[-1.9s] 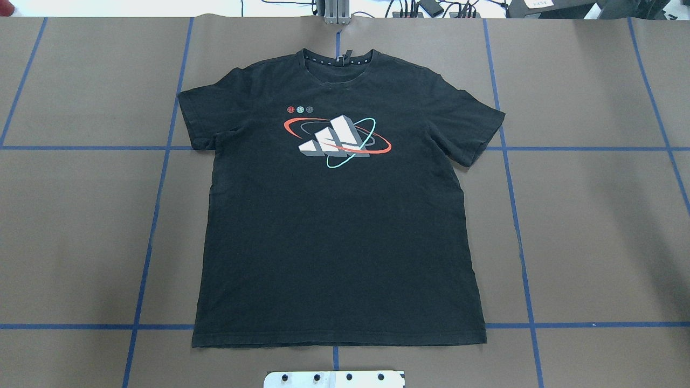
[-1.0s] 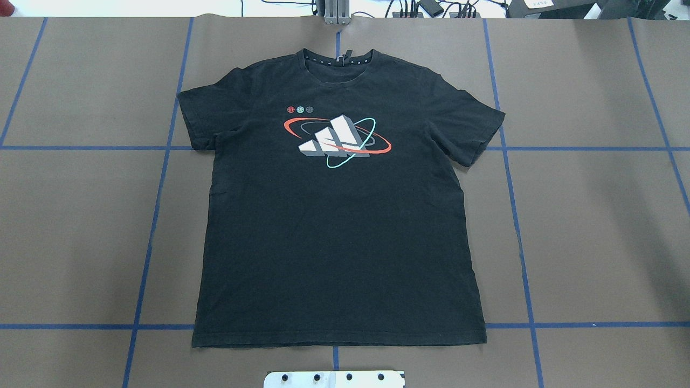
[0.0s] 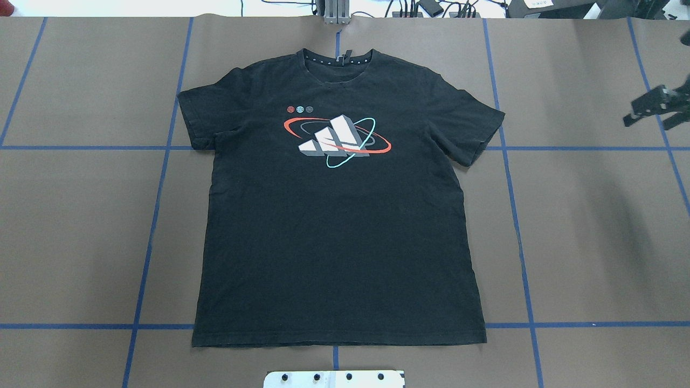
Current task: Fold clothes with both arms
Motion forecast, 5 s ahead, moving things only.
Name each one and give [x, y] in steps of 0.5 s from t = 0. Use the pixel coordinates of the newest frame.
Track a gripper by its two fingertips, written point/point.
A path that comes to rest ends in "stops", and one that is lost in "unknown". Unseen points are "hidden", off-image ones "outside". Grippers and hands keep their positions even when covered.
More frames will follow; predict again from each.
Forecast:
robot's right gripper: [614, 119]/[650, 123] [537, 91]/[572, 102] [515, 90]/[547, 99] [498, 95]/[528, 103] [485, 111]/[514, 117] [488, 115]/[510, 119] [499, 114]/[500, 114] [473, 103]/[473, 103] [405, 99]/[405, 99] [382, 106]/[382, 106] [366, 104]/[383, 110]

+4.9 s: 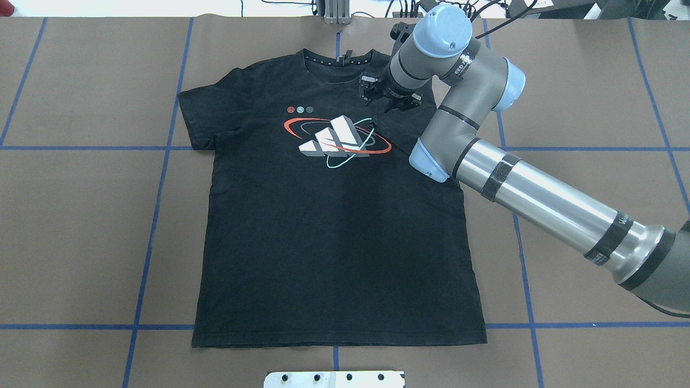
robot's left gripper: outside [35, 78]/[68, 89] [149, 73]/[177, 83] [162, 80]/[186, 92] [171, 88]/[191, 98] [175, 91]/[192, 100] [179, 94]/[192, 101] [186, 90]/[186, 91] [175, 95]/[176, 96] [188, 92]/[189, 92] [241, 91]/[242, 91]
robot's right gripper: [368, 104]/[384, 110] [370, 114]/[405, 127] [398, 136]/[433, 150] [405, 141]/[440, 155] [406, 142]/[441, 156] [409, 141]/[444, 155] [409, 140]/[444, 154] [408, 140]/[443, 153] [407, 139]/[442, 153] [411, 141]/[446, 155] [417, 145]/[452, 159]

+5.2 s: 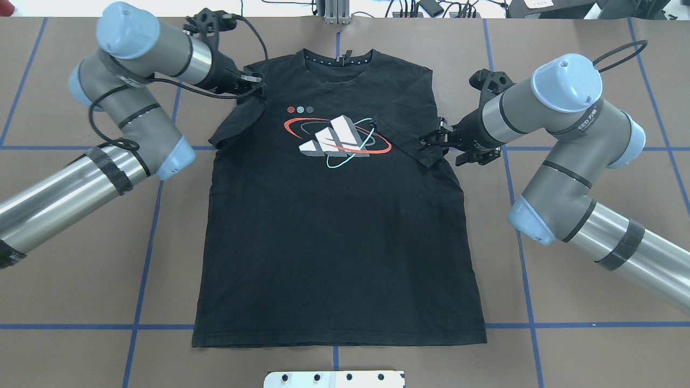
robot's left gripper: [265, 96]/[266, 96] [275, 98]/[276, 98] [265, 97]/[285, 96] [244, 108]/[274, 107] [225, 125]/[254, 119] [223, 132]/[252, 122] [225, 139]/[255, 129] stops
robot's right gripper: [421, 148]/[455, 162] [423, 150]/[458, 163] [423, 150]/[458, 163] [436, 157]/[470, 176] [455, 223]/[488, 251] [467, 274]/[500, 306] [468, 299]/[500, 330] [467, 313]/[498, 341] [469, 322]/[495, 345] [472, 330]/[493, 348] [473, 335]/[490, 350]

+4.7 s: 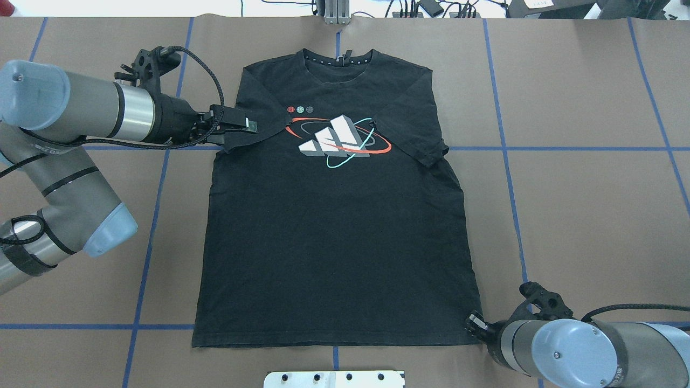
robot's left gripper: [226, 138]/[256, 128] [226, 138]/[256, 128] [225, 140]/[255, 129] [202, 187]/[231, 168] [191, 276]/[221, 253] [194, 338]/[228, 312] [188, 361]/[223, 335] [187, 363]/[221, 338] [188, 360]/[218, 338] [192, 357]/[215, 339] [200, 348]/[201, 347]
robot's right gripper: [472, 331]/[492, 348] [473, 336]/[490, 350] [481, 343]/[481, 343] stops

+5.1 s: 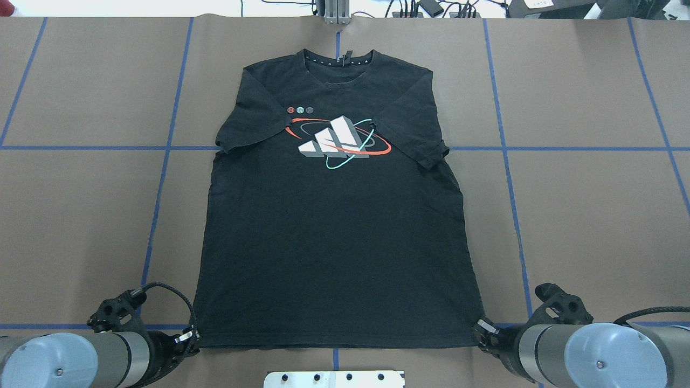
black printed T-shirt: [337, 207] [339, 216] [341, 218] [340, 198] [340, 178] [339, 160] [338, 151] [336, 148] [333, 144] [329, 141] [327, 138]
robot's left gripper: [198, 348]/[198, 348] [193, 351]/[194, 350] [193, 356]/[193, 356] [193, 318]/[193, 318] [209, 213]/[210, 212] [193, 146]/[194, 146] [184, 118]/[184, 118] [198, 88]/[198, 88] [203, 81]/[204, 81] [205, 78]/[205, 78] [201, 75]/[202, 75]
robot's right gripper: [484, 345]/[484, 346] [486, 347]/[487, 348] [503, 364]/[504, 364] [515, 342]/[515, 343] [497, 242]/[498, 243] [490, 167]/[490, 167] [501, 137]/[502, 138] [484, 120]/[485, 120] [468, 108]/[469, 108] [456, 95]/[456, 95] [450, 84]/[455, 89]

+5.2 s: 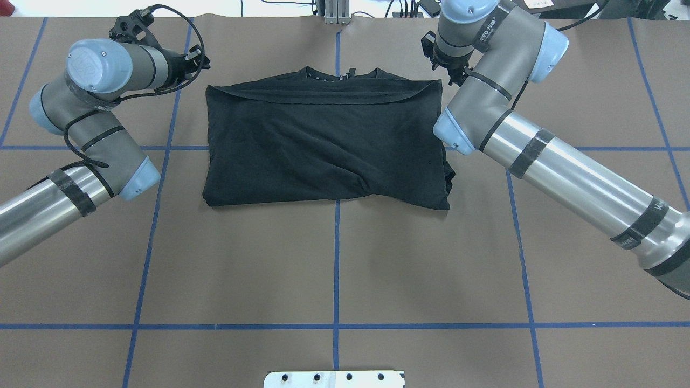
black printed T-shirt: [328, 139] [328, 139] [328, 139] [328, 139] [328, 139] [328, 139] [329, 140] [331, 141] [348, 160] [375, 213] [382, 226]
robot's left gripper: [195, 74]/[206, 67] [188, 73]/[215, 53] [192, 69]/[220, 48] [195, 66]/[223, 45] [194, 66]/[222, 45] [192, 68]/[220, 47] [187, 73]/[215, 52] [187, 73]/[214, 53] [190, 71]/[218, 50] [192, 83]/[220, 61] [214, 117]/[241, 92]
robot's right gripper: [438, 70]/[452, 83] [428, 77]/[457, 103] [446, 148]/[474, 177] [441, 178]/[466, 208] [434, 189]/[458, 218] [433, 197]/[450, 218] [443, 202]/[444, 203] [449, 195]/[449, 195] [470, 233]/[471, 234] [461, 339]/[463, 341] [447, 376]/outside

